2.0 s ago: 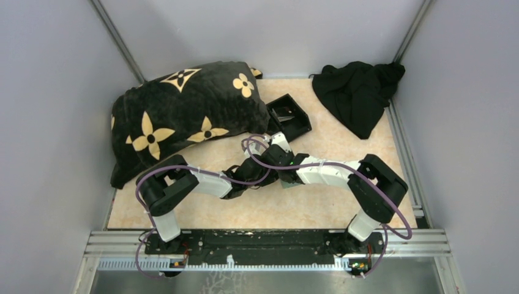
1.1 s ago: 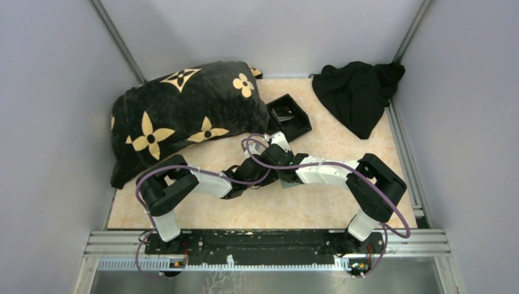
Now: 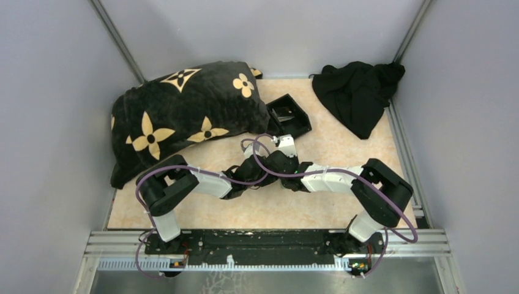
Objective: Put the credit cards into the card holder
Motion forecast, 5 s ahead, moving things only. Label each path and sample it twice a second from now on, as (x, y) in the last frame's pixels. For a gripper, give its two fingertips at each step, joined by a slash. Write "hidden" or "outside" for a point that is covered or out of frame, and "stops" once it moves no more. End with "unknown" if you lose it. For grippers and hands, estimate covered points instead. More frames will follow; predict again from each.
robot's right gripper: (290, 168)/(290, 168) (291, 169)/(291, 169) (291, 168)/(291, 168) (291, 169)/(291, 169) (293, 175)/(293, 175) (294, 176)/(296, 176) (294, 174)/(298, 173) (299, 164)/(305, 165) (308, 177)/(313, 179) (306, 180)/(312, 183) (301, 178)/(307, 182)

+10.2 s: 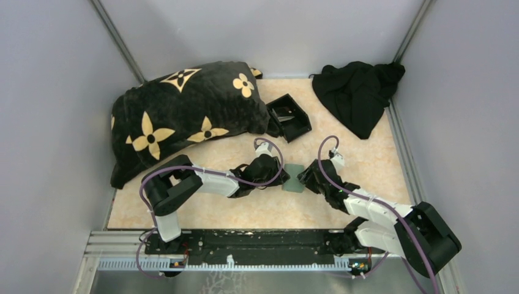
robot's left gripper: (284, 178)/(289, 177) (284, 178)/(289, 177) (284, 178)/(289, 177) (284, 178)/(289, 177) (285, 177)/(289, 176) (286, 175)/(289, 175) (286, 175)/(289, 174) (285, 175)/(291, 174) (281, 180)/(288, 178) (275, 182)/(283, 180) (274, 170)/(275, 169)

